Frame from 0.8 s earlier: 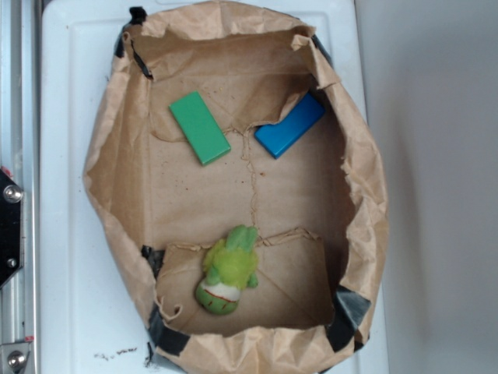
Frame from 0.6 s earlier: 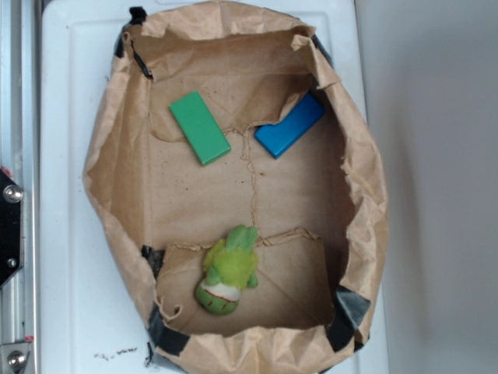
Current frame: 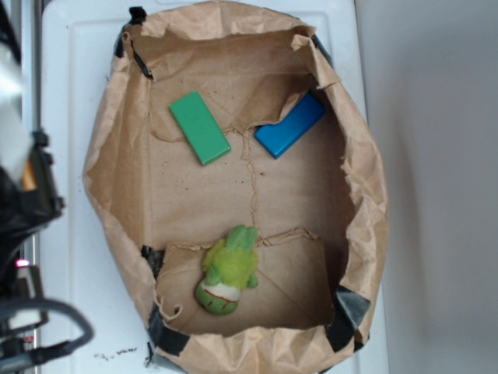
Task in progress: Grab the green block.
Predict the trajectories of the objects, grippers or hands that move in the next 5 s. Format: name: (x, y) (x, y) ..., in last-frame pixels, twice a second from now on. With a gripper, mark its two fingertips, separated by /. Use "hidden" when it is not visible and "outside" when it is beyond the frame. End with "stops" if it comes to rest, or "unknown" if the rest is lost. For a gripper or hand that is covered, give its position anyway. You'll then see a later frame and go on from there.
black robot gripper: outside outside (286, 238)/(272, 132) (302, 177)/(263, 97) (304, 163)/(259, 86) (289, 174)/(243, 91) (242, 185)/(204, 93) (210, 184)/(182, 90) (201, 183)/(195, 90) (206, 171)/(228, 88) (218, 156)/(247, 90)

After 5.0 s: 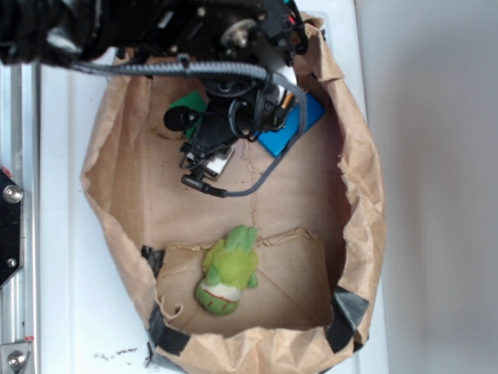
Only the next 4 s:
green block: (200, 128) (200, 128) (200, 128) (199, 130) (191, 138) (179, 145) (181, 145) (205, 129) (224, 116)
black robot gripper: (218, 156)/(247, 90) (203, 158)/(243, 94) (192, 158)/(236, 97) (182, 160)/(223, 101) (167, 166)/(207, 115) (163, 166)/(196, 123) (168, 165)/(196, 122) (195, 152)/(215, 106) (221, 141)/(228, 90)

